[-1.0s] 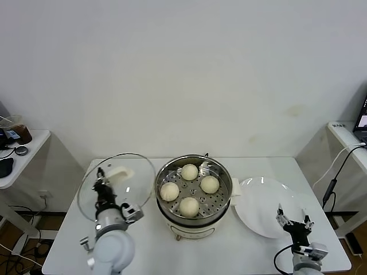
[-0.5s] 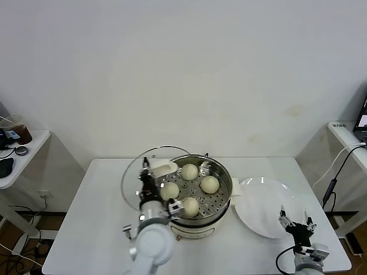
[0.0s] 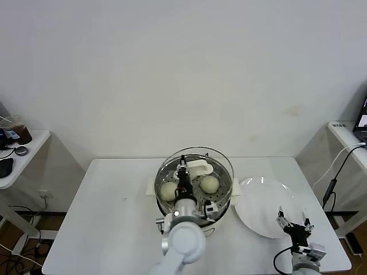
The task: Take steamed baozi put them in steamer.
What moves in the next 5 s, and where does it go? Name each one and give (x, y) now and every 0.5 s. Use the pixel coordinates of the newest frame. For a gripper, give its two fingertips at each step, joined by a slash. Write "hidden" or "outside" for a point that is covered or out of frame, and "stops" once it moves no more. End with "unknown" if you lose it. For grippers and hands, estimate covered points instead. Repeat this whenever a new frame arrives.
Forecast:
robot's left gripper: (182, 156)/(182, 158) (188, 158)/(188, 160) (187, 161)/(187, 163) (187, 163)/(187, 165) (187, 164)/(187, 166) (188, 165)/(188, 168) (189, 166)/(191, 179) (174, 164)/(181, 182) (125, 167)/(147, 182) (105, 206)/(130, 212) (100, 223)/(126, 227)
robot's right gripper: (306, 213)/(284, 206) (304, 213)/(283, 206) (303, 213)/(282, 206) (303, 213)/(281, 206) (303, 214)/(281, 207) (302, 213)/(281, 206) (302, 213)/(280, 206) (302, 214)/(281, 207) (294, 209)/(272, 206) (282, 213)/(259, 214) (279, 217)/(255, 220)

